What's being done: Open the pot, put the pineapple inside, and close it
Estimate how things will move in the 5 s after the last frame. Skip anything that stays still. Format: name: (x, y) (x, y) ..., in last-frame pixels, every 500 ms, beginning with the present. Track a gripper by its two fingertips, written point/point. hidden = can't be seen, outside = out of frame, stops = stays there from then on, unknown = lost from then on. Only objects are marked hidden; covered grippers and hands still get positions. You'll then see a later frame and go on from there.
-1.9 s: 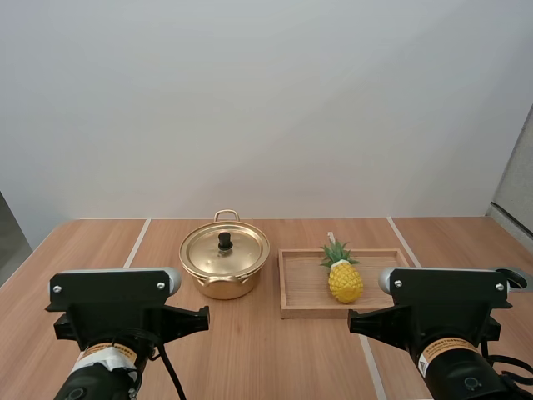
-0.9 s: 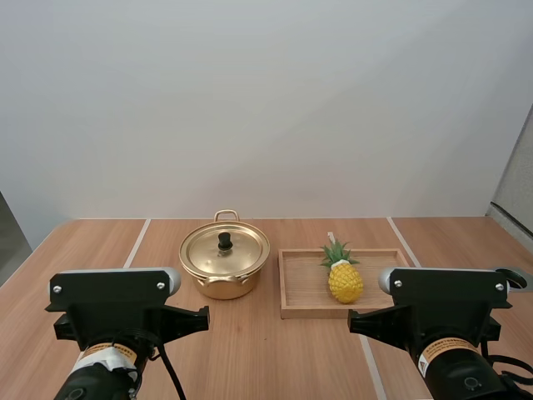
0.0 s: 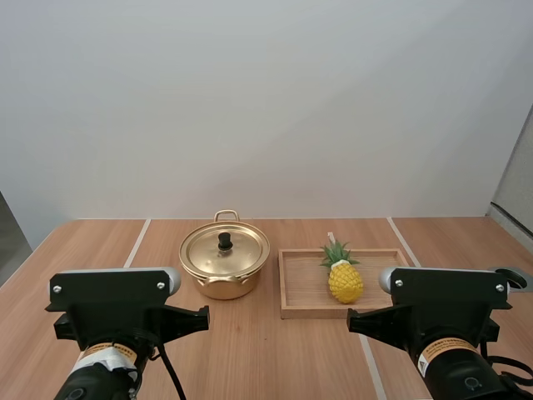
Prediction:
gold pot lid with black knob: (225, 248) (225, 248) (225, 248) (225, 248) (225, 248) (225, 248) (225, 248) (225, 248) (224, 248) (223, 247) (220, 236)
robot's left gripper: (154, 286)/(154, 286) (151, 286)/(151, 286) (137, 287)/(165, 284) (123, 281)/(176, 277) (37, 104)/(130, 115) (177, 167)/(221, 195) (213, 192)/(244, 210) (215, 219)/(243, 233) (212, 224)/(238, 238) (215, 228)/(237, 240) (221, 230)/(230, 235)
robot's right gripper: (400, 293)/(400, 293) (401, 296)/(401, 296) (394, 303)/(427, 304) (389, 302)/(442, 300) (437, 178)/(514, 161) (422, 170)/(484, 149) (426, 212)/(487, 200) (426, 223)/(487, 212) stops

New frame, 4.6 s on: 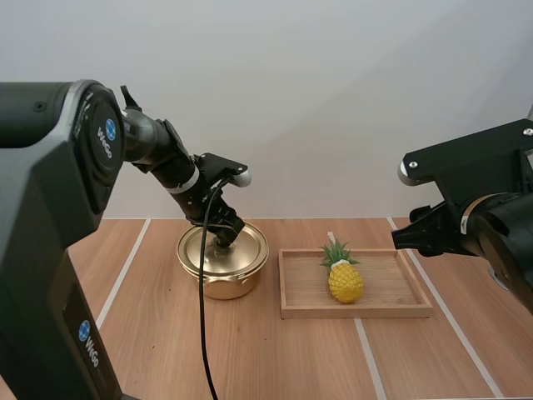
gold pot lid with black knob: (222, 247) (219, 233) hidden hidden hidden hidden hidden hidden hidden hidden hidden
toy pineapple: (343, 274) (343, 274) (343, 274) (343, 274) (343, 274) (343, 274) (343, 272) (342, 270) (341, 268) (345, 165) (352, 51)
robot's left gripper: (219, 231)/(234, 239) (223, 215)/(232, 221) (197, 17)/(213, 26) outside outside stops
robot's right gripper: (427, 225)/(488, 212) (427, 225)/(488, 212) (427, 224)/(487, 211) (396, 220)/(453, 211) (342, 235)/(387, 228) (334, 260)/(372, 251) (330, 274)/(367, 267) (324, 281)/(360, 275) (325, 276)/(357, 272) (325, 175)/(359, 170) (334, 32)/(379, 29)

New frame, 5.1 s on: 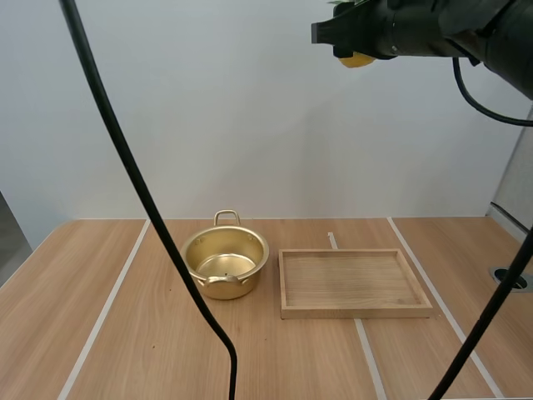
gold pot lid with black knob: hidden hidden hidden hidden hidden hidden hidden hidden (169, 21) (176, 120) (200, 187)
toy pineapple: (353, 28) (257, 97) (221, 215) (229, 247) (236, 252) (233, 257) (231, 261) stops
robot's left gripper: outside outside outside outside outside outside outside outside outside/(186, 7) (173, 107)/(190, 114) (206, 177)/(217, 185)
robot's right gripper: (331, 32)/(375, 28) (242, 111)/(272, 108) (211, 230)/(231, 219) (221, 261)/(238, 244) (229, 266)/(248, 250) (227, 262)/(247, 243) (232, 173)/(260, 154) (322, 35)/(373, 23) (354, 12)/outside (357, 24)/(420, 7) (358, 37)/(423, 19)

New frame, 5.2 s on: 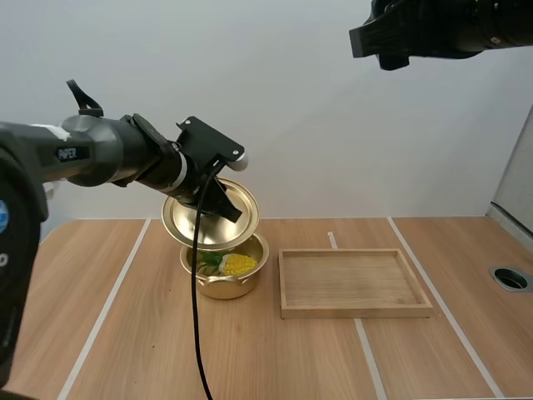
gold pot lid with black knob: (210, 213) (222, 241) (222, 246) stops
robot's left gripper: (216, 200)/(226, 208) (225, 225)/(235, 231) (226, 231)/(236, 237) (225, 232)/(250, 249) (207, 91)/(246, 110) outside (61, 49)/(147, 47) (110, 177)/(173, 177) (135, 243)/(190, 245) (142, 284)/(194, 282) (129, 281)/(182, 281)
robot's right gripper: (365, 37)/(432, 15) (373, 41)/(441, 16) (375, 43)/(443, 17) (374, 48)/(441, 22) (378, 56)/(444, 29) (379, 43)/(448, 31) (393, 105)/(463, 100) (368, 220)/(423, 216) (362, 266)/(414, 262) (355, 300)/(404, 296) (365, 294)/(416, 287)

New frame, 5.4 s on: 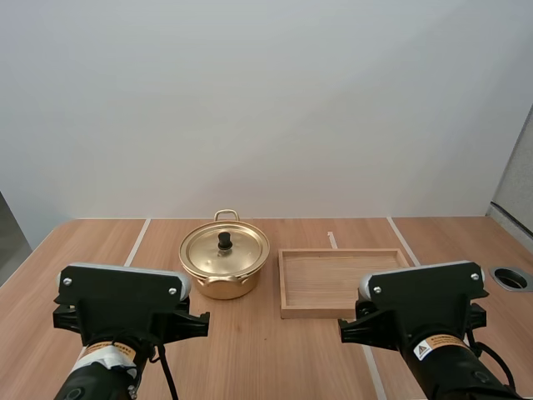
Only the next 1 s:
robot's left gripper: (130, 282)/(177, 285) (154, 284)/(154, 284) (159, 283)/(159, 283)
robot's right gripper: (364, 297)/(414, 291) (386, 297)/(386, 297) (381, 296)/(381, 296)

